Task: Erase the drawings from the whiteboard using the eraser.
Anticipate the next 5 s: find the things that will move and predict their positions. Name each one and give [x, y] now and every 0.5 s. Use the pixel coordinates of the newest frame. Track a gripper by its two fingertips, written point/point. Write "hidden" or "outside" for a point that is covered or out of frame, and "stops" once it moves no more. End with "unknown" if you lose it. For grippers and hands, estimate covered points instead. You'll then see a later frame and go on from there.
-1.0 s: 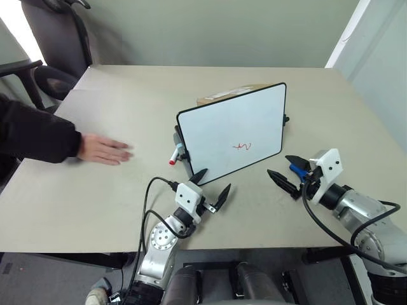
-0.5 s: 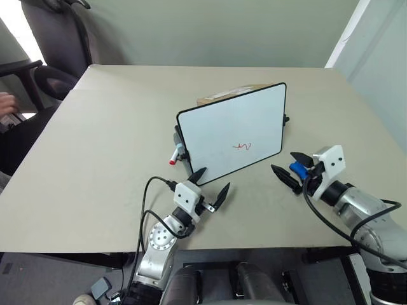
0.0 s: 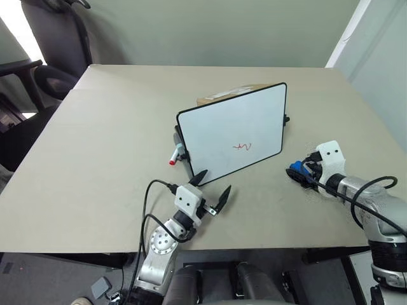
blue whiteboard eraser: [301, 172] [301, 172] [289, 158] [252, 147] [252, 159] [250, 135] [253, 163] [242, 138] [238, 138] [234, 137] [240, 160]
right gripper: [286, 169]/[301, 163] [294, 174]/[303, 167] [282, 161]/[293, 156] [246, 150]/[256, 145] [247, 163]/[256, 156] [244, 139]/[254, 132] [248, 166]/[257, 159] [237, 142]/[246, 135] [233, 141]/[242, 135] [229, 141]/[239, 135] [235, 164]/[244, 157]

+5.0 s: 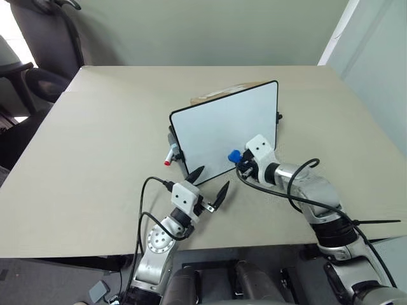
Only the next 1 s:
blue whiteboard eraser: [240, 160] [273, 146] [295, 165]
right gripper: [235, 164]/[244, 157] [267, 149]/[277, 144] [289, 168]/[298, 161]

